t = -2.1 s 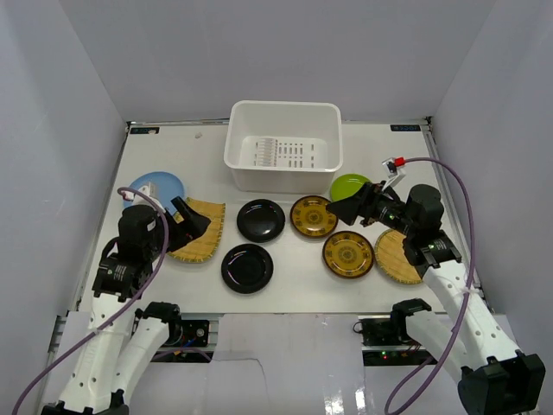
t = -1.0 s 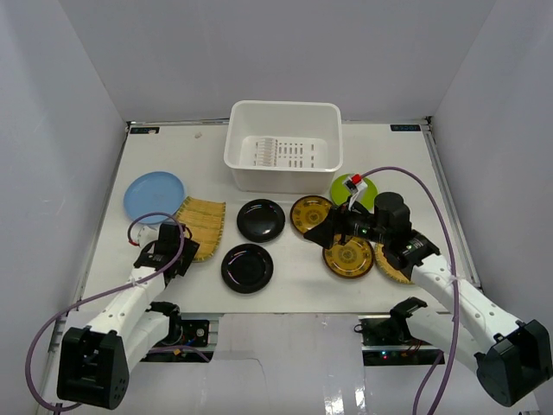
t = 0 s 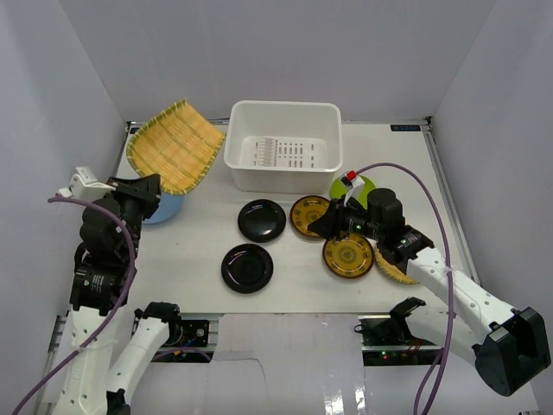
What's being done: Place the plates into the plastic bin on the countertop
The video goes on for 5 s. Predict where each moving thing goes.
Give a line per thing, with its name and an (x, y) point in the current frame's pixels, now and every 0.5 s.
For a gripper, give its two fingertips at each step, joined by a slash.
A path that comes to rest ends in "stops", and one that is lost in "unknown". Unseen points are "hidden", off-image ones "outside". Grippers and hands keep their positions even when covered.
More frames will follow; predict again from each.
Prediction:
fan-shaped bamboo plate: (175, 147) (259, 125) (278, 134) (288, 143) (289, 151) stops
round bamboo plate: (404, 255) (404, 255) (404, 255) (404, 255) (404, 255) (404, 255) (404, 255) (404, 255) (400, 236) (406, 218) (402, 180)
robot's left gripper: (157, 176)/(158, 174) (233, 133)/(235, 131) (261, 123)/(263, 122) (260, 146)/(272, 138) (262, 127)/(278, 115) (222, 121)/(242, 114) (184, 210)/(211, 204) (194, 225)/(222, 223) (194, 224)/(222, 222) (198, 224)/(225, 221) (207, 216)/(234, 211)
robot's right gripper: (307, 226)/(312, 224) (320, 215)/(320, 215) (328, 215)/(332, 215) (336, 213)/(344, 213) (356, 200)/(365, 201) (395, 213)/(411, 227) (438, 242)/(450, 265) (427, 255)/(437, 278) (419, 252)/(420, 255) (430, 240)/(430, 240) (441, 190)/(441, 191)

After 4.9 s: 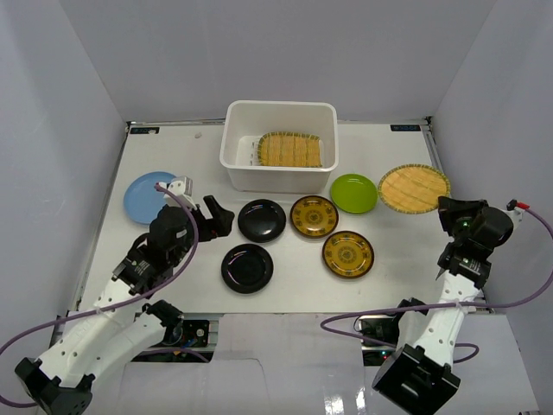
round bamboo plate: (414, 188) (341, 140) (286, 138) (280, 151) stops
blue plate: (154, 197) (154, 197) (154, 197) (154, 197) (156, 196) (164, 179) (180, 124) (269, 98) (284, 129) (285, 135) (285, 143)
green plate: (353, 193) (353, 193) (353, 193) (353, 193) (353, 193) (353, 193) (353, 193) (353, 193) (355, 191) (371, 176) (366, 129)
robot's left gripper: (205, 217)/(232, 213) (217, 217)/(242, 209) (184, 225)/(200, 205) (153, 238)/(160, 213) (149, 229)/(153, 210) (150, 215)/(150, 215) (152, 159)/(152, 159) (241, 114)/(241, 114) (258, 139)/(258, 139) (259, 143)/(259, 143) (259, 141)/(264, 138)
robot's right gripper: (442, 198)/(442, 198) (370, 131)/(370, 131) (305, 122)/(305, 122) (293, 142)/(300, 145) (293, 127)/(313, 130) (379, 169)/(394, 179) (376, 190)/(388, 202) (372, 193)/(380, 202) (373, 196)/(375, 199) (391, 186)/(391, 186) (390, 137)/(390, 137)

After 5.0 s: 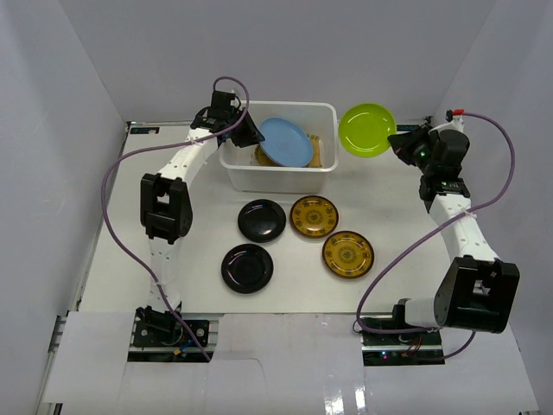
green plate: (367, 130) (306, 118) (282, 141) (289, 147) stops
black plate: (261, 220) (261, 220) (261, 220) (261, 220) (261, 220) (261, 217) (260, 206) (273, 185) (284, 123) (283, 142) (285, 144)
yellow patterned plate: (314, 216) (314, 216) (314, 216) (314, 216) (314, 216) (314, 216) (314, 216) (314, 216) (312, 216) (317, 202) (307, 169)
robot's left gripper: (259, 141)/(264, 138) (250, 138)/(271, 127) (217, 171)/(239, 165) (222, 221)/(242, 213) (234, 225)/(245, 220) (240, 222)/(245, 219) (238, 210)/(238, 210) (247, 181)/(247, 181) (262, 125)/(262, 125) (263, 139)/(264, 139) (248, 129)/(272, 123)
robot's right gripper: (390, 137)/(390, 137) (330, 118)/(330, 118) (303, 138)/(303, 138) (300, 132)/(316, 135) (333, 206)/(348, 207) (349, 227)/(362, 231) (354, 223)/(360, 225) (336, 212)/(345, 215) (332, 215)/(332, 215) (339, 200)/(339, 200) (336, 151)/(336, 151)

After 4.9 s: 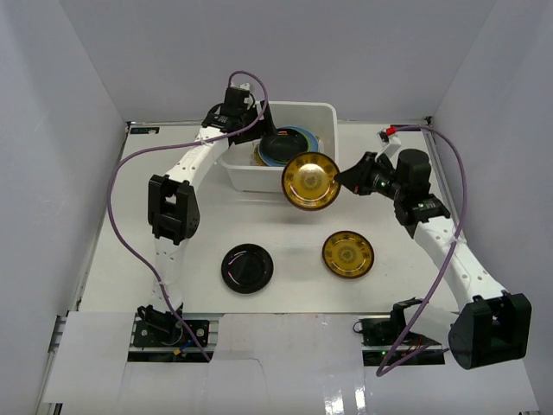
yellow patterned plate: (311, 181) (292, 129) (282, 145) (285, 144) (285, 144) (285, 144) (285, 144) (285, 144) (285, 144) hidden hidden
black plate: (247, 268) (247, 268) (247, 268) (247, 268) (249, 267) (251, 249) (274, 145) (280, 139) (283, 143) stops
yellow patterned plate: (348, 254) (348, 254) (348, 254) (348, 254) (348, 254) (348, 254) (339, 249) (338, 218) (325, 161) (289, 136) (283, 143)
robot's left gripper: (252, 137)/(275, 131) (209, 156)/(234, 149) (204, 267)/(227, 253) (222, 280)/(230, 274) (225, 274)/(231, 271) (229, 260)/(230, 260) (249, 155)/(250, 155) (264, 137)/(265, 136) (251, 145)/(272, 135) (200, 141)/(225, 137) (203, 222)/(226, 217)
robot's right gripper: (336, 176)/(336, 176) (317, 126)/(317, 126) (300, 139)/(303, 140) (316, 156)/(324, 158) (359, 238)/(377, 246) (367, 258)/(379, 266) (362, 256)/(362, 256) (361, 229)/(361, 229) (354, 157)/(354, 157) (309, 121)/(309, 121) (296, 133)/(309, 137)

